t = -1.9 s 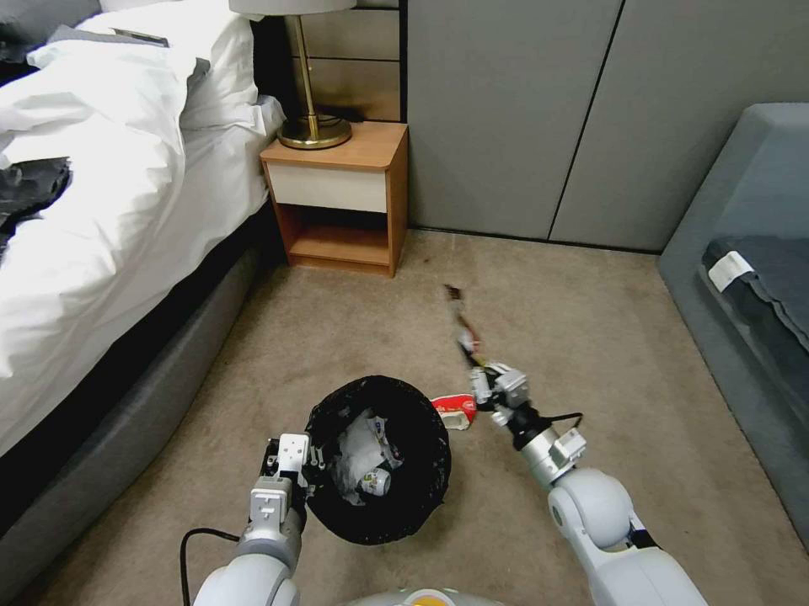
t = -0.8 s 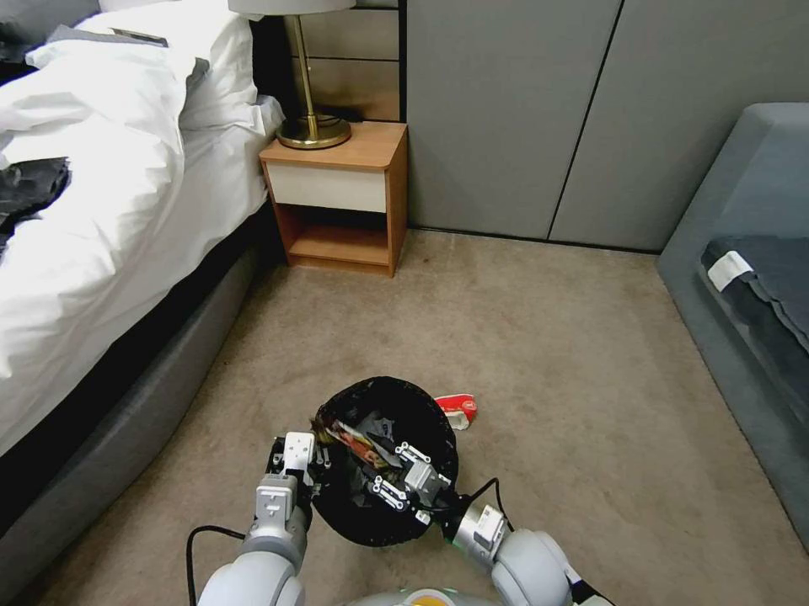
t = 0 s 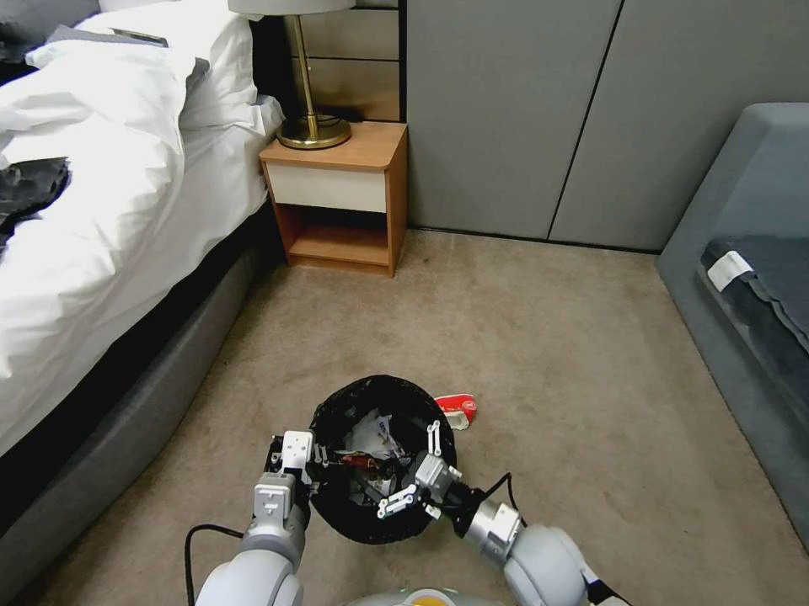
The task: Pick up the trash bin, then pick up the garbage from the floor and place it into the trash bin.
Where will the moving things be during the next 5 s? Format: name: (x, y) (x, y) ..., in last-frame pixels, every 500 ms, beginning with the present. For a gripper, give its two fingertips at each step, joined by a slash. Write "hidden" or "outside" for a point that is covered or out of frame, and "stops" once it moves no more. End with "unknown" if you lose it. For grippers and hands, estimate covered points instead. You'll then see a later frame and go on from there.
flattened red paper cup: (447, 412) (447, 412) (447, 412) (452, 412) (471, 417) (494, 423) (501, 425) (505, 442) (512, 463) stops
yellow snack wrapper: hidden hidden hidden hidden hidden (426, 425) (426, 425) (425, 436) (425, 451) stops
robot's right gripper: (393, 417)/(355, 471) (461, 325)/(400, 365) (547, 340)/(481, 355) (557, 354)/(495, 365) (554, 354)/(492, 364) (555, 352)/(493, 364) (564, 353)/(502, 364) (564, 355)/(502, 365) (559, 354)/(497, 367) (563, 345)/(505, 362) (506, 383)/(473, 430)

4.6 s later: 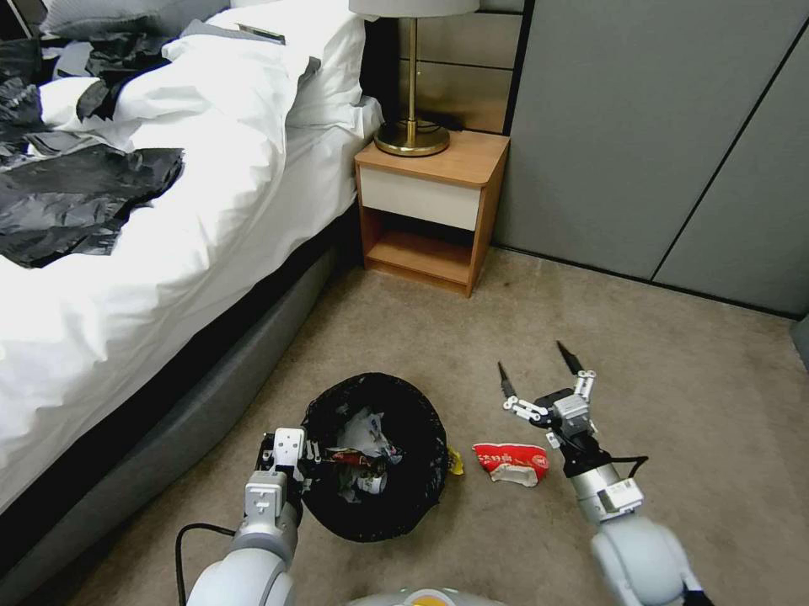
flattened red paper cup: (512, 463) (512, 463) (512, 463) (512, 463) (513, 457) (469, 419) (459, 410) stops
robot's right gripper: (562, 345)/(504, 362) (498, 404)/(472, 455) (502, 445)/(481, 496) (506, 463)/(485, 512) (511, 472)/(487, 515) (513, 458)/(487, 496) (514, 449)/(488, 488) (508, 423)/(475, 455) (482, 398)/(446, 425) (475, 382)/(440, 406) (464, 386)/(429, 406)

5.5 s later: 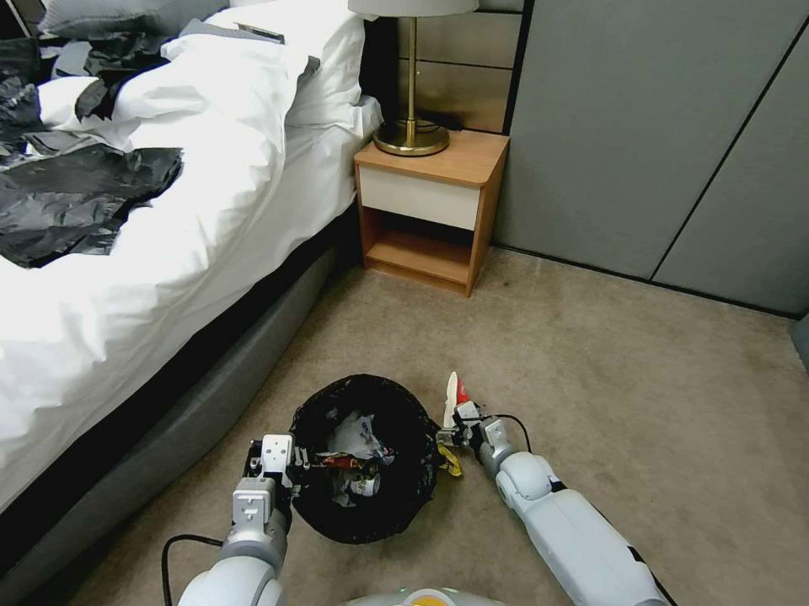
flattened red paper cup: (459, 409) (460, 403) (460, 401) (464, 396) (469, 347) (410, 337) (391, 412) (381, 460) (383, 466) stops
robot's left gripper: (297, 429)/(297, 429) (298, 430)/(299, 430) (300, 430)/(300, 430) (302, 430)/(302, 430) (304, 428)/(304, 428) (306, 428)/(307, 428) (309, 425)/(309, 425) (312, 428)/(313, 428) (314, 430)/(314, 430) (313, 429)/(313, 429) (309, 426)/(309, 426)
robot's right gripper: (465, 403)/(431, 421) (468, 408)/(447, 419) (463, 411)/(459, 413) (466, 406)/(466, 406) (471, 360)/(471, 360) (411, 374)/(411, 374) (397, 463)/(397, 464) (389, 455)/(381, 469) (398, 430)/(372, 476) (421, 386)/(380, 442) (512, 339)/(449, 372)

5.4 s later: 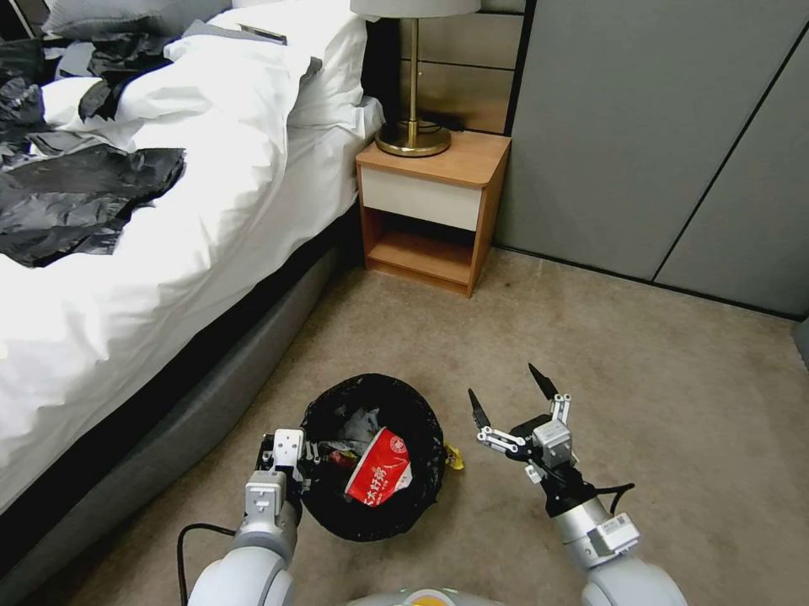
yellow snack wrapper: (425, 451) (442, 449) (502, 466) (536, 481) (536, 481) (536, 481) (536, 481) (536, 481) (536, 480) (536, 477) (537, 473)
robot's right gripper: (529, 367)/(471, 392) (535, 375)/(479, 400) (532, 374)/(477, 399) (531, 373)/(477, 399) (538, 372)/(485, 398) (536, 387)/(488, 411) (534, 414)/(492, 439) (555, 450)/(516, 473) (553, 462)/(514, 482) (555, 479)/(524, 493) (549, 482)/(540, 485)

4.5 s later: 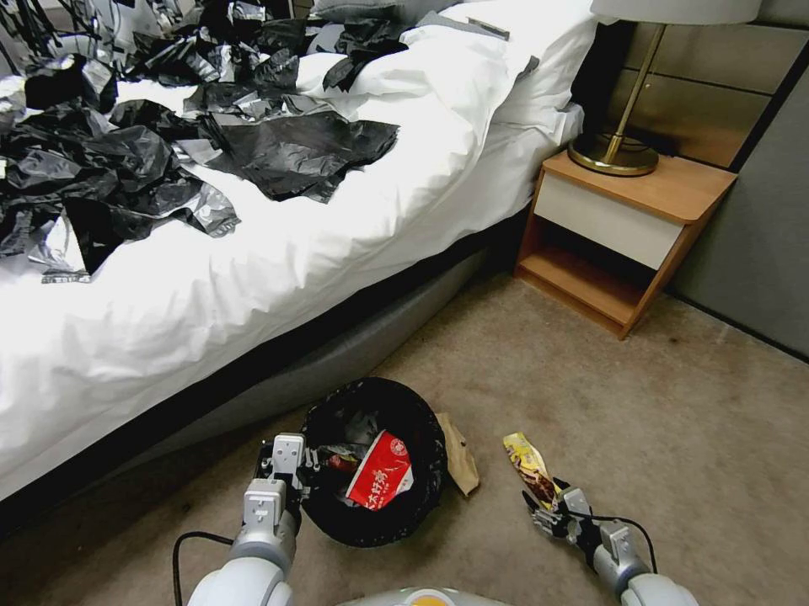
yellow snack wrapper: (536, 477) (537, 473) (533, 451) (487, 399) (384, 441) (383, 431) (382, 439) (384, 451) stops
brown paper bag: (451, 453) (451, 453) (451, 453) (451, 453) (451, 453) (451, 453) (451, 453) (451, 453) (451, 453) (451, 453) (470, 458)
robot's right gripper: (555, 479)/(524, 493) (549, 482)/(540, 485) (544, 470)/(544, 470) (476, 393)/(476, 394) (399, 456)/(399, 456) (392, 441)/(386, 450) (407, 424)/(381, 460) (419, 417)/(384, 467) (471, 344)/(417, 386) (548, 370)/(489, 395) (547, 379)/(492, 401)

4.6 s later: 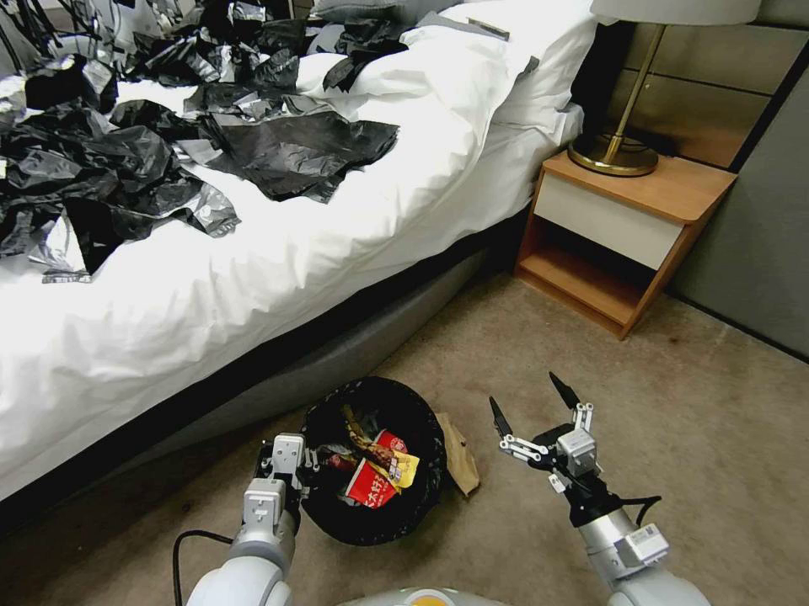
brown paper bag: (451, 453) (475, 460) (499, 466) (518, 471) (518, 471) (518, 471) (518, 470) (518, 466) (520, 453) (485, 385) (426, 377)
robot's right gripper: (551, 378)/(494, 401) (546, 378)/(491, 400) (535, 373)/(482, 395) (543, 370)/(493, 390) (542, 413)/(499, 428) (535, 451)/(495, 466) (535, 466)/(499, 480) (529, 463)/(513, 469) (523, 462)/(523, 463) (507, 380)/(507, 380) (404, 419)/(404, 420)

